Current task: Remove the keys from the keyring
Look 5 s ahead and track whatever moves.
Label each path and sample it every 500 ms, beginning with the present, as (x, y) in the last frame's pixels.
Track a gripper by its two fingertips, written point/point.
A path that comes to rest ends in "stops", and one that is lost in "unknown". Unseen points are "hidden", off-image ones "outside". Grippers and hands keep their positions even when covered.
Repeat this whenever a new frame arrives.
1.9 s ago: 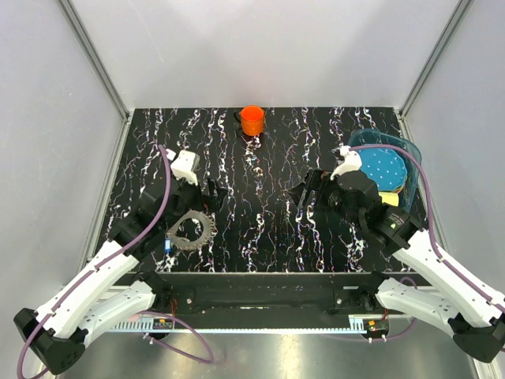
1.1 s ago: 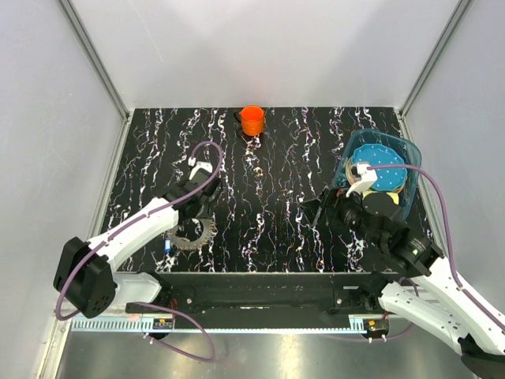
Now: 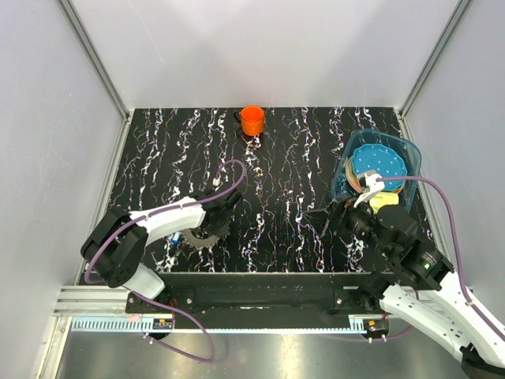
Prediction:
large metal keyring disc with blue tag: (200, 229) (229, 220) (236, 227) (238, 228) (241, 222) (256, 220) (267, 224) (268, 230) (268, 221) (257, 191) (248, 176)
left gripper: (224, 232)/(216, 234) (242, 218)/(237, 224) (247, 225)/(243, 231) (249, 225)/(245, 231) (250, 216)/(245, 225) (247, 213)/(241, 220) (246, 219)/(242, 223) (250, 226)/(247, 230) (250, 220)/(248, 224) (242, 199)/(239, 202) (234, 188)/(232, 192)
right gripper: (304, 214)/(321, 238) (285, 208)/(297, 224) (265, 202)/(273, 212) (259, 209)/(266, 222) (256, 205)/(263, 214) (266, 203)/(269, 208) (274, 207)/(276, 212) (274, 213)/(276, 217) (280, 202)/(276, 216) (282, 200)/(276, 216) (260, 205)/(252, 221)

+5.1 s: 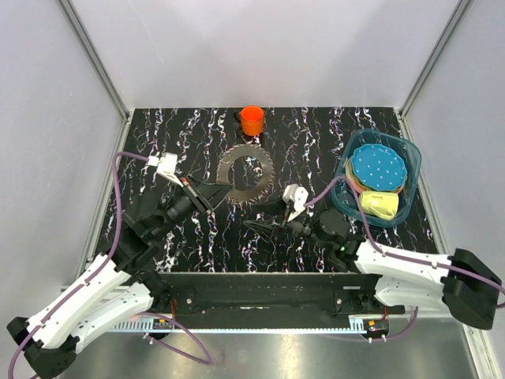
large metal keyring disc with blue tag: (245, 173) (242, 172) (240, 171) (239, 171) (237, 172) (236, 177) (251, 203) (270, 236) (274, 235) (268, 236) (268, 237)
left gripper: (232, 186)/(230, 189) (231, 185)/(228, 189) (229, 184)/(226, 188) (227, 184)/(225, 188) (225, 185)/(223, 189) (226, 189)/(224, 193) (228, 200)/(224, 208) (229, 208)/(222, 221) (244, 213)/(243, 225) (250, 215)/(250, 229) (253, 216)/(253, 228)
right gripper: (252, 207)/(243, 223) (245, 206)/(236, 219) (243, 202)/(235, 214) (242, 202)/(235, 209) (246, 202)/(240, 207) (249, 205)/(245, 208) (255, 212)/(252, 215) (258, 213)/(256, 217) (262, 208)/(260, 212) stops

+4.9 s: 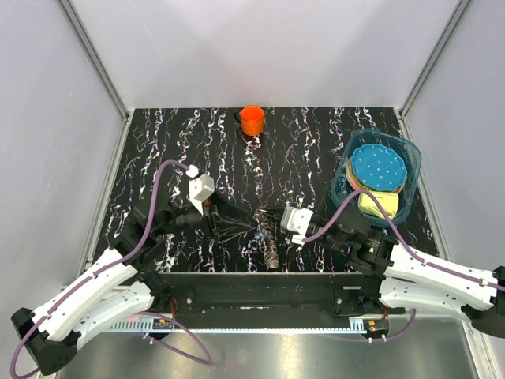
large metal keyring disc with blue tag: (268, 238) (264, 227) (263, 243) (263, 246) (264, 235) (257, 234) (253, 226) (259, 226) (262, 230) (261, 233) (264, 237)
left gripper: (252, 216)/(252, 228) (256, 214)/(257, 227) (259, 218)/(259, 227) (258, 217)/(258, 224) (259, 219)/(258, 224) (260, 217)/(260, 222) (260, 210)/(258, 214) (258, 211)/(257, 214) (259, 213)/(258, 216) (261, 217)/(260, 220) (262, 219)/(262, 225)
right gripper: (261, 208)/(260, 212) (262, 211)/(261, 215) (262, 214)/(261, 217) (263, 215)/(262, 218) (268, 216)/(267, 220) (268, 216)/(267, 220) (265, 216)/(264, 220) (264, 214)/(264, 218) (265, 213)/(264, 217) stops

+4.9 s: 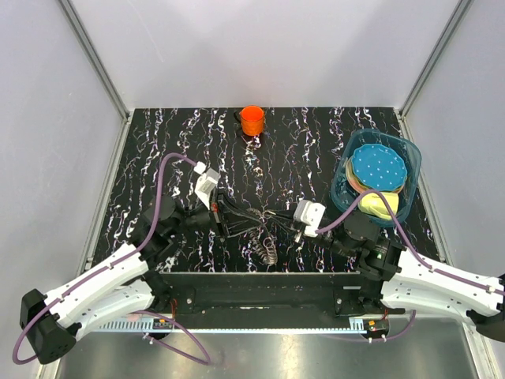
large metal keyring disc with blue tag: (264, 237) (266, 238) (278, 241) (278, 241) (278, 241) (277, 239) (272, 241) (269, 242) (268, 243) (265, 243) (261, 248)
small silver key: (267, 214) (269, 217) hidden hidden (280, 225) (279, 224) (275, 226) (271, 228) stops
left gripper: (261, 219)/(261, 225) (265, 221)/(265, 227) (276, 227)/(276, 231) (276, 225)/(276, 230) (278, 225)/(276, 229) (278, 224)/(276, 227) (274, 225)/(272, 228) (270, 226)/(269, 230) stops
right gripper: (268, 212)/(267, 216) (271, 216)/(271, 220) (275, 222)/(275, 226) (273, 222)/(273, 226) (279, 214)/(280, 219) (293, 190)/(295, 195) (282, 211)/(283, 216) (274, 224)/(274, 228) (272, 227)/(272, 231) (277, 226)/(277, 230) (270, 227)/(270, 231)

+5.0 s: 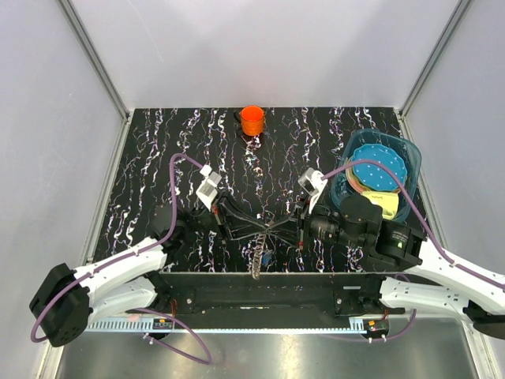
large metal keyring disc with blue tag: (260, 249) (259, 243) (280, 248) (282, 258) (276, 262) (273, 261) (280, 253) (272, 254) (275, 250) (275, 237) (271, 235)
small silver key: (267, 229) (268, 231) (283, 238) (280, 246) (272, 248) (270, 246) (274, 242) (276, 238) (276, 233) (274, 223) (270, 219)
left gripper: (267, 227)/(266, 231) (267, 228)/(266, 234) (256, 210)/(258, 225) (260, 215)/(261, 236) (269, 227)/(265, 250) (273, 233)/(267, 252) (272, 235)/(270, 249) (276, 229)/(273, 246) (276, 227)/(275, 236) (274, 222)/(272, 227) (269, 218)/(267, 222)
right gripper: (269, 227)/(269, 231) (271, 229)/(271, 233) (287, 235)/(288, 239) (285, 244)/(286, 248) (278, 246)/(278, 250) (275, 243)/(275, 247) (279, 239)/(279, 243) (279, 235)/(279, 239) (278, 232)/(278, 236) (276, 223)/(276, 227) (275, 218)/(275, 222)

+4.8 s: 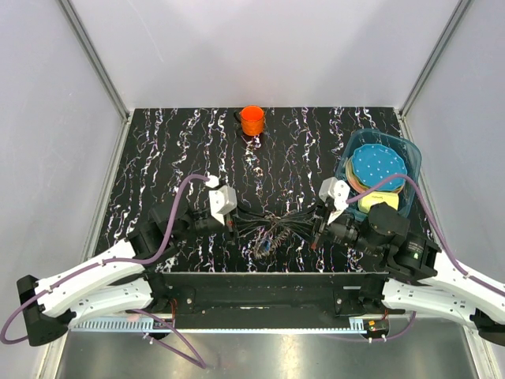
large metal keyring disc with blue tag: (272, 235) (269, 234) (270, 230) (272, 223) (272, 218) (279, 217) (283, 216) (287, 213) (289, 213) (284, 214) (282, 212)
small silver key: (271, 220) (267, 219) (266, 217) (265, 217) (264, 217) (263, 217) hidden hidden (195, 197) (193, 195) hidden
left gripper: (270, 219)/(268, 223) (267, 217)/(265, 221) (265, 217)/(264, 221) (265, 217)/(264, 221) (264, 218)/(263, 222) (261, 218)/(260, 221) (236, 198)/(234, 201) (204, 193)/(201, 197) (195, 193)/(191, 199) (196, 178)/(187, 190) (203, 186)/(191, 204)
right gripper: (276, 219)/(276, 223) (272, 216)/(272, 220) (272, 213)/(272, 217) (273, 208)/(273, 212) (275, 202)/(275, 206) (281, 201)/(281, 205) (288, 201)/(288, 205) (292, 200)/(292, 204) (293, 200)/(293, 204) (289, 202)/(290, 207) (289, 202)/(290, 208)

